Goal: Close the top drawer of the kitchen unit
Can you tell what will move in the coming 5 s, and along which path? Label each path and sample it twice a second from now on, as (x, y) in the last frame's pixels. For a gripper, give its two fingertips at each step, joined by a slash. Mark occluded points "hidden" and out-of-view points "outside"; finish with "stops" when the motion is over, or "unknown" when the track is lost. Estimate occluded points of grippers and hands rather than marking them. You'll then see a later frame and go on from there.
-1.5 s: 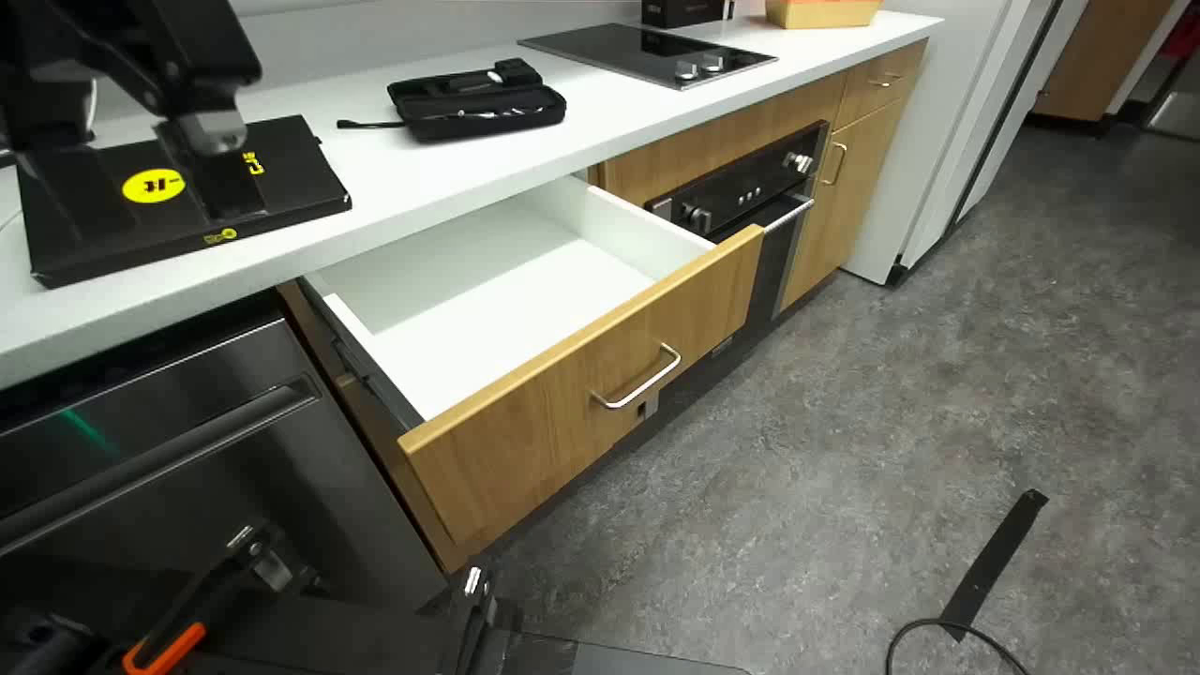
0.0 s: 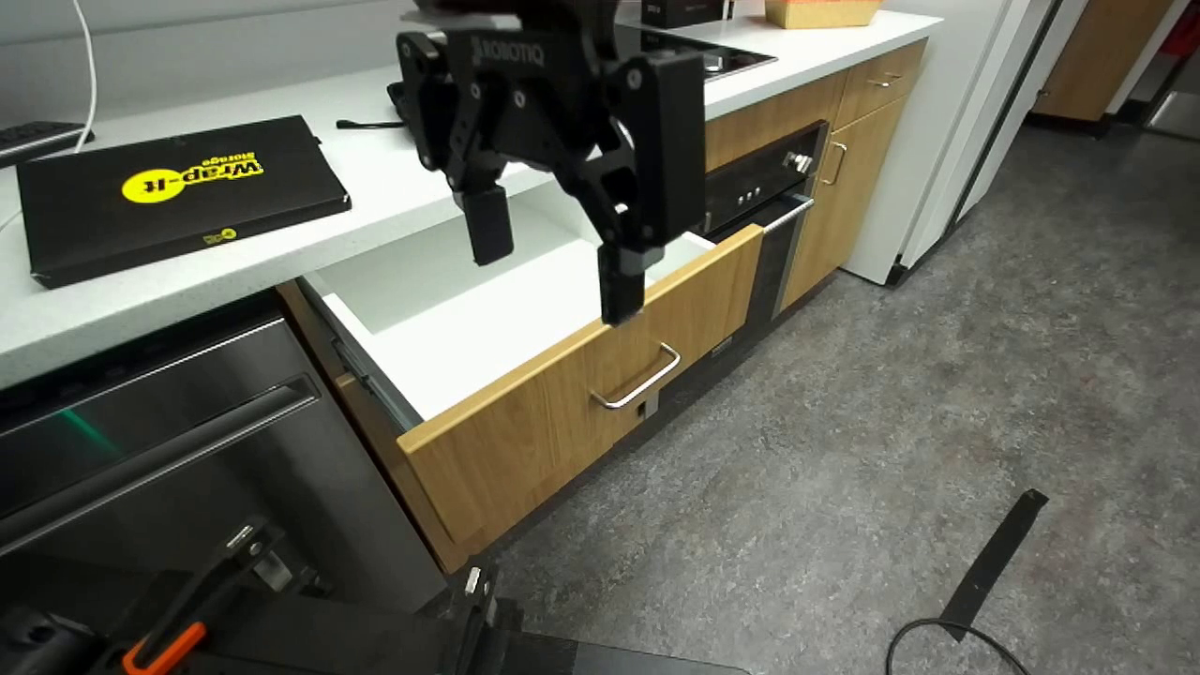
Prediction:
wooden drawer with white interior: (521, 326) (521, 326) (521, 326) (521, 326) (521, 326) (521, 326) (521, 326) (512, 319) (493, 303) (474, 287) (465, 279)
gripper: (622, 309)/(503, 257) (631, 301)/(517, 252) (717, 313)/(625, 261) (753, 347)/(680, 298) (761, 380)/(695, 333) (765, 399)/(700, 352) (784, 409)/(727, 362) (752, 413)/(708, 368) (699, 391)/(655, 352) (670, 360)/(624, 325) (673, 361)/(628, 327)

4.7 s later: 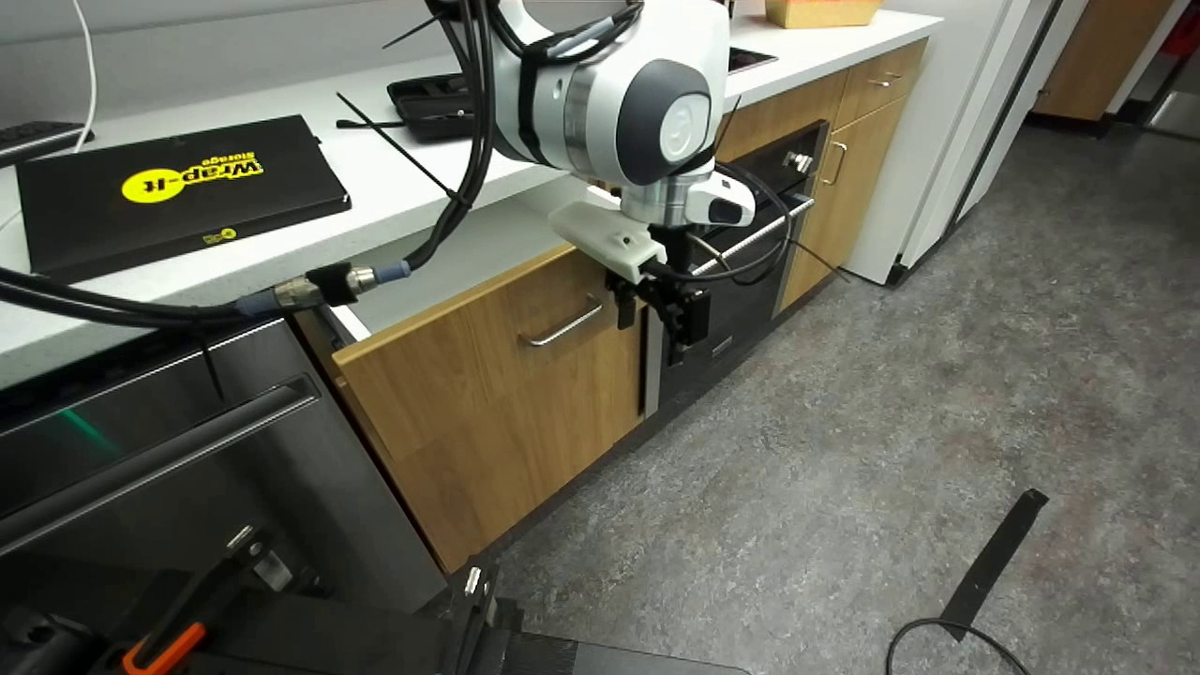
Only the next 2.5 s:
wooden drawer with white interior: (465, 279) (462, 277) (444, 263) (423, 246) (415, 239) (411, 236)
gripper: (672, 361)/(627, 327) (671, 358)/(626, 324) (640, 343)/(597, 313) (583, 317)/(543, 287) (575, 317)/(533, 286) (576, 318)/(532, 287)

